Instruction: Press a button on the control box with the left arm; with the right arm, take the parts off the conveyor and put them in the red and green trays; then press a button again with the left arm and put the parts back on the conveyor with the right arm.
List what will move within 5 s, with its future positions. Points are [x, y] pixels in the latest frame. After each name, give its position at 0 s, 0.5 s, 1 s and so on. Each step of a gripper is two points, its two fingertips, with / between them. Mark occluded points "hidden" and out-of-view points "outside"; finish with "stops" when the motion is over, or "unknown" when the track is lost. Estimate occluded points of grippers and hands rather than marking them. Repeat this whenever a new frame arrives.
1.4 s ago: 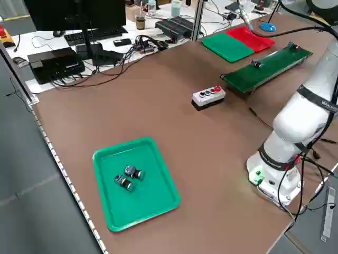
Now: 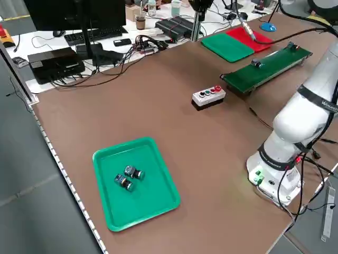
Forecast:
left gripper: [201, 21]/[203, 21] [204, 42]/[206, 42] [208, 63]/[210, 63] [212, 84]/[214, 84] [212, 87]/[214, 87] [212, 91]/[214, 91] [210, 84]/[212, 84] [208, 77]/[210, 77] [207, 72]/[209, 72] outside outside
right gripper: outside outside outside outside outside outside outside outside [289, 20]/[294, 17] [289, 29]/[294, 26] [290, 39]/[295, 36]

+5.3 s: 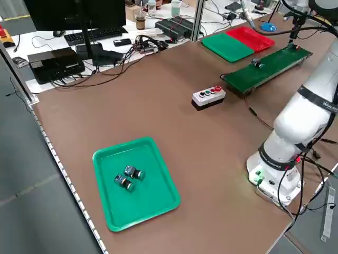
red-capped push-button part: [294, 47] [294, 47] [294, 47] [292, 44] [282, 31] [274, 29] [267, 34] [263, 38] [261, 40] stops
right gripper: [290, 44]/[295, 41] [290, 46]/[294, 43] [291, 47]/[294, 44] [289, 45]/[292, 43] [279, 31]/[282, 30] [271, 29]/[274, 28] [265, 35]/[268, 33] [261, 39]/[263, 37] [259, 41]/[261, 39] [259, 37]/[262, 35] [259, 33]/[264, 30]

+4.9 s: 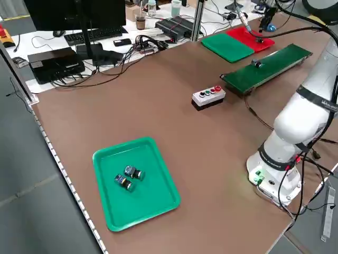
green-capped push-button part: [257, 64] [257, 64] [257, 64] [257, 64] [257, 64] [257, 64] [257, 64] [255, 58] [253, 52] [251, 46] [245, 45]
right gripper: [260, 32]/[265, 29] [257, 37]/[264, 35] [254, 42]/[263, 40] [251, 47]/[262, 46] [252, 53]/[261, 52] [253, 59]/[260, 58] [255, 65]/[259, 63] [252, 59]/[257, 57] [250, 52]/[254, 51] [248, 47]/[251, 45] [242, 46]/[245, 44]

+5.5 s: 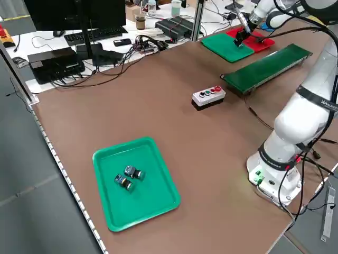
right gripper: [236, 44]/[239, 42] [236, 47]/[239, 45] [236, 49]/[239, 47] [237, 41]/[243, 39] [237, 36]/[245, 33] outside outside outside outside outside outside

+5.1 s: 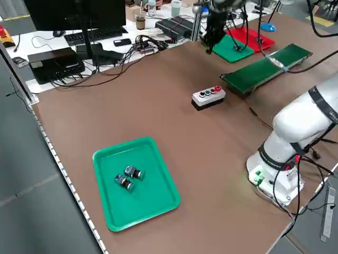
left gripper: [208, 53]/[210, 53] [208, 68]/[210, 68] [208, 82]/[210, 82] [208, 88]/[210, 88] [207, 92]/[209, 92] [204, 70]/[206, 70] [200, 42]/[202, 42] outside outside outside outside

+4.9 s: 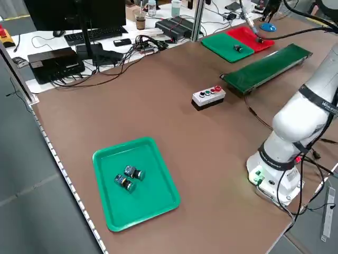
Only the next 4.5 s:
red-capped push-button part: [260, 40] [260, 40] [260, 40] [260, 40] [260, 40] [270, 29] [279, 17] [284, 27] [290, 37] [294, 45]
right gripper: [262, 21]/[269, 19] [258, 30]/[264, 28] [257, 35]/[262, 33] [257, 38]/[261, 36] [258, 41]/[260, 39] [267, 29]/[270, 28] [277, 18]/[279, 16] [282, 28]/[284, 26] [287, 38]/[289, 36] [290, 46]/[293, 44]

